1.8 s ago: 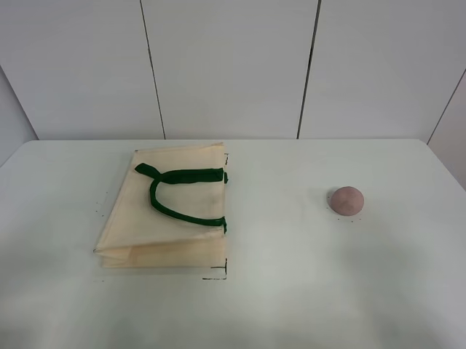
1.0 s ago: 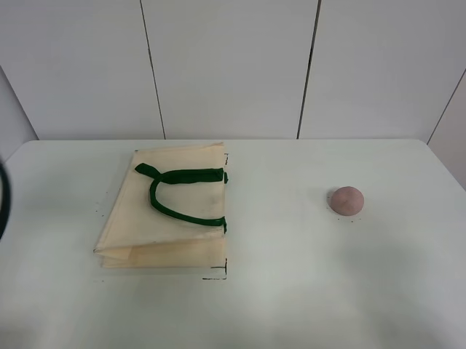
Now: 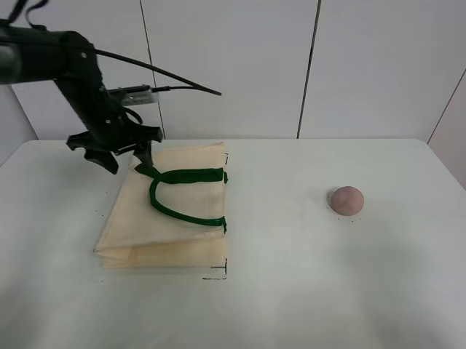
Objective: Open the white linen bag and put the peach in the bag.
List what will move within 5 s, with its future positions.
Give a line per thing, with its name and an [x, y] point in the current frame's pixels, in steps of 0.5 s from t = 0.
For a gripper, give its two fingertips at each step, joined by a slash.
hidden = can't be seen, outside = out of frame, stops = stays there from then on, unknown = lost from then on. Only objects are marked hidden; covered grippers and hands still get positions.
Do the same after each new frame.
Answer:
white linen bag with green handles: [167, 208] [167, 208] [167, 208] [167, 208] [167, 205] [168, 196] [175, 190] [179, 189] stops
pink peach: [347, 201] [347, 201] [347, 201] [347, 201] [347, 201] [347, 201] [347, 201] [347, 201] [347, 201] [347, 201] [329, 156]
left gripper: [115, 174]/[150, 168] [127, 187]/[159, 183] [138, 200]/[169, 198] [146, 198]/[164, 197] [152, 157]/[156, 156] [154, 77]/[158, 76] [152, 62]/[156, 61] [151, 61]/[154, 60] [151, 61]/[154, 60] [151, 61]/[154, 60] [149, 58]/[152, 56]
right gripper: outside outside outside outside outside outside [399, 212]/[434, 220] [369, 198]/[409, 199] [328, 194]/[370, 188] [334, 206]/[363, 200] [320, 162]/[343, 155]

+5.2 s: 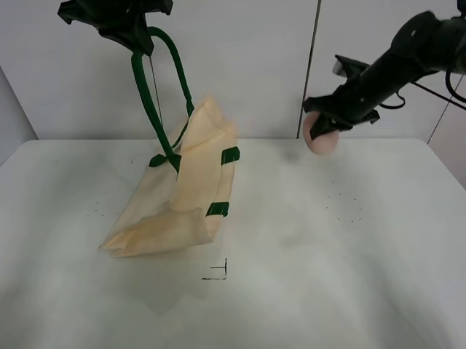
white linen bag with green handles: [178, 188] [177, 187] [178, 188] [180, 190] [180, 189] [180, 189] [180, 189] [180, 189] [180, 189] [181, 190] [184, 202]
pink peach: [320, 133] [257, 130] [223, 158] [189, 186] [185, 188] [186, 188] [186, 188] [186, 188] [186, 188] [186, 188] [192, 188]
left gripper: [148, 56]/[151, 55] [146, 52]/[149, 51] [146, 52]/[149, 50] [146, 52]/[149, 50] [146, 52]/[149, 50] [146, 52]/[149, 50] [146, 52]/[149, 50] [146, 52]/[150, 51] [146, 52]/[150, 51] [147, 54]/[151, 53] [160, 98]/[167, 97]
right gripper: [312, 138]/[334, 131] [248, 132]/[271, 125] [217, 153]/[239, 146] [186, 175]/[207, 168] [250, 167]/[285, 160] [322, 161]/[366, 158] outside outside outside outside outside

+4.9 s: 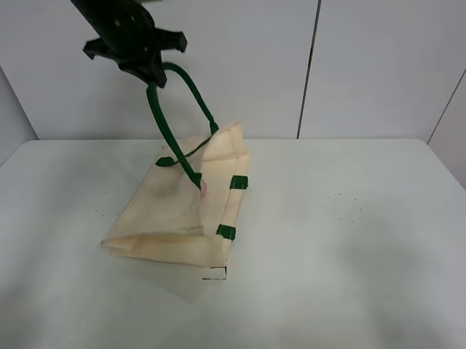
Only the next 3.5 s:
left gripper: [160, 88]/[164, 87] [158, 131]/[176, 132] [147, 156]/[174, 158] [101, 155]/[129, 154] [48, 148]/[82, 145] outside outside outside

